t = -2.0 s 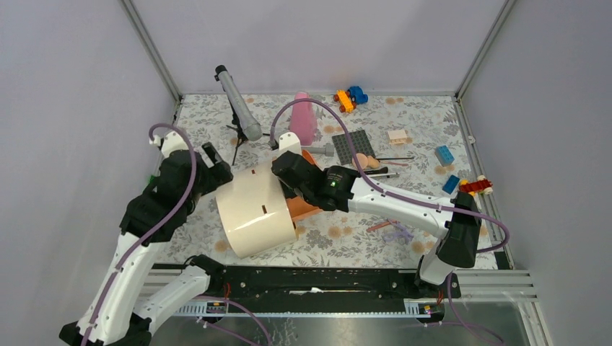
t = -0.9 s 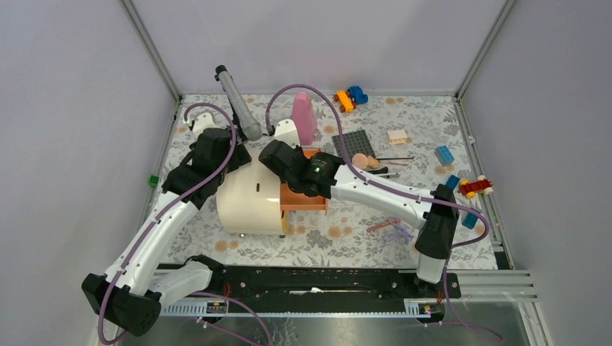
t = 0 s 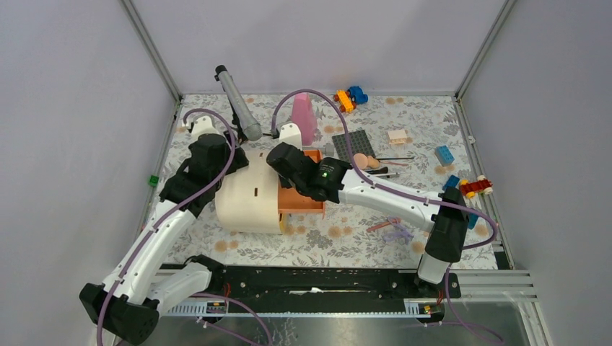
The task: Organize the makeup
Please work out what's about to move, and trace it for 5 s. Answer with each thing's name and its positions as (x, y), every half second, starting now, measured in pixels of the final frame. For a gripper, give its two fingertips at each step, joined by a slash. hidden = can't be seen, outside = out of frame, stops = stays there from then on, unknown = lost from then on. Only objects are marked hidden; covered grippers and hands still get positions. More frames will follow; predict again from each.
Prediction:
robot's left gripper: (224, 159)/(244, 152) (226, 146)/(246, 139) (211, 147)/(235, 139) (207, 154)/(232, 145) (207, 153)/(232, 145) (210, 152)/(235, 145) stops
robot's right gripper: (282, 172)/(285, 171) (284, 166)/(287, 165) (285, 153)/(289, 152) (362, 129)/(371, 131) (376, 167)/(391, 174) (377, 172)/(388, 178) (377, 178)/(386, 183) (377, 169)/(387, 175) (375, 172)/(384, 176) (378, 176)/(385, 180) (389, 193)/(392, 194)

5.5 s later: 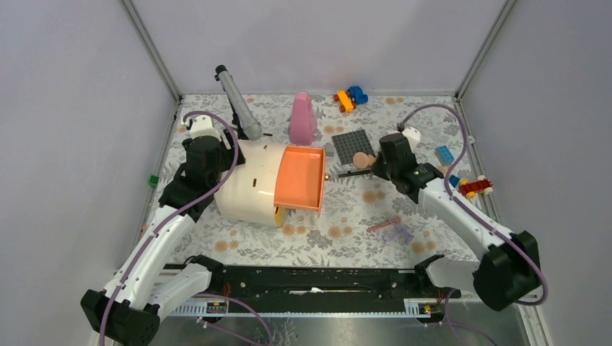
silver makeup pencil: hidden (318, 150) (305, 166) (310, 176) (319, 181) stops
black makeup brush: (363, 173) (363, 173) hidden hidden (363, 173) (363, 173) (363, 173) (364, 174) (367, 176) (375, 183) (377, 185)
robot's right gripper: (374, 165)/(375, 166) (316, 156)/(317, 156) (296, 163)/(297, 163) (309, 157)/(317, 158) (370, 136)/(379, 139) (368, 163)/(379, 166) (360, 163)/(373, 167) (359, 169)/(379, 176) (363, 171)/(380, 177) (377, 185)/(383, 187) (370, 189)/(382, 193)

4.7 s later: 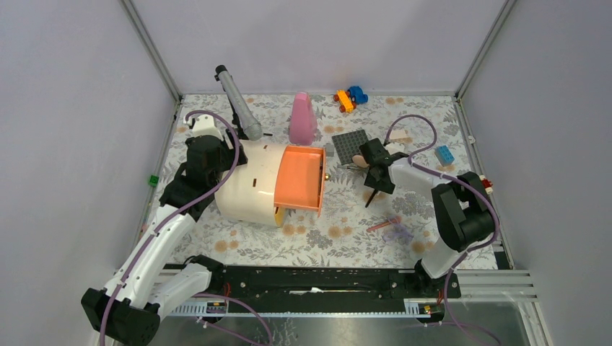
black makeup brush: (378, 185) (377, 184) (373, 182) (337, 160) (304, 144) (299, 153) (313, 175) stops
robot's right gripper: (374, 185)/(386, 189) (370, 195)/(380, 198) (371, 194)/(371, 194) (350, 159)/(350, 159) (302, 162)/(302, 162) (293, 166)/(299, 167) (303, 160)/(313, 161) (289, 145)/(300, 145) (303, 156)/(314, 156) (307, 165)/(319, 164) (313, 166)/(316, 166)

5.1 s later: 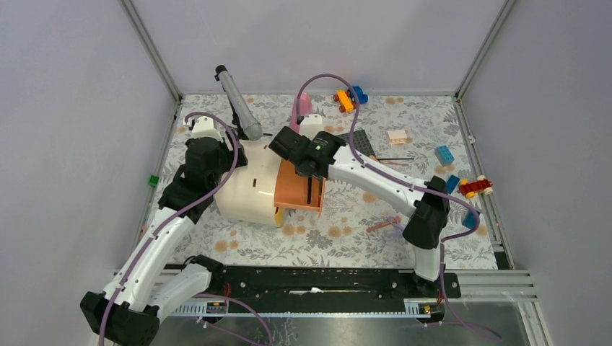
black makeup brush: (310, 179) (302, 182) (295, 184) stops
white makeup pencil: hidden hidden hidden (385, 183) (385, 183) (385, 183) (385, 183) (367, 171) (333, 150) (314, 150) (308, 169)
robot's right gripper: (310, 166)/(312, 166) (301, 172)/(303, 172) (288, 175)/(298, 172) (323, 153)/(336, 153) (382, 170)/(394, 176) (385, 182)/(393, 185) (386, 180)/(390, 181) (391, 175)/(391, 175) (351, 133)/(351, 133) (297, 158)/(298, 158) (305, 149)/(315, 150)

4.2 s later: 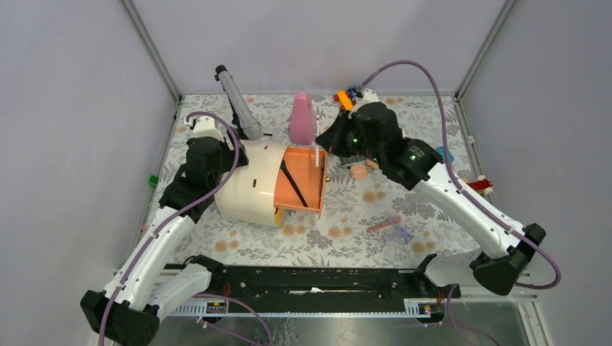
white makeup pencil: (318, 141) (311, 159) (305, 178) (318, 184) stops
gray makeup pencil: (358, 167) (358, 167) (358, 167) (358, 167) (358, 167) (358, 167) (358, 171) (359, 174) (357, 171) (360, 162) (355, 132)
round peach powder puff: (359, 171) (359, 171) (359, 171) (359, 171) (359, 171) (358, 173) (360, 182) (362, 188) (361, 190) (353, 196) (348, 200)
dark gray studded plate: (353, 146) (353, 146) (353, 146) (353, 146) (353, 146) (353, 147) (353, 148) (353, 148) (354, 147) (358, 139) (362, 135)
robot's right gripper: (318, 139)/(318, 139) (296, 158)/(303, 158) (361, 126)/(372, 131) (368, 165)/(379, 168) (346, 158)/(358, 158) (346, 159)/(358, 155) (353, 176)/(365, 173) (355, 178)/(369, 174) (352, 175)/(359, 172) (358, 171)/(358, 171) (357, 123)/(357, 123)

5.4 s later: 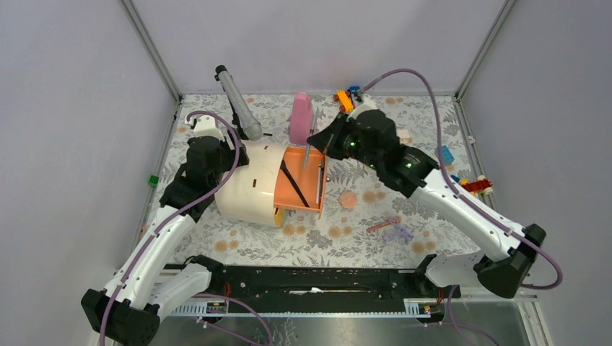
gray makeup pencil: (310, 139) (306, 165) (308, 178) (312, 177) stops
slim pink makeup tool: (382, 225) (382, 225) (382, 225) (382, 225) (382, 225) (382, 225) (382, 225) (380, 220) (373, 182) (355, 156) (311, 158)
robot's right gripper: (310, 139)/(310, 139) (306, 160)/(307, 160) (307, 150)/(322, 151) (386, 177)/(407, 186) (376, 198)/(392, 213) (371, 205)/(386, 217) (375, 215)/(390, 227) (379, 216)/(385, 220) (371, 209)/(371, 209) (342, 135)/(342, 135) (295, 152)/(295, 152)

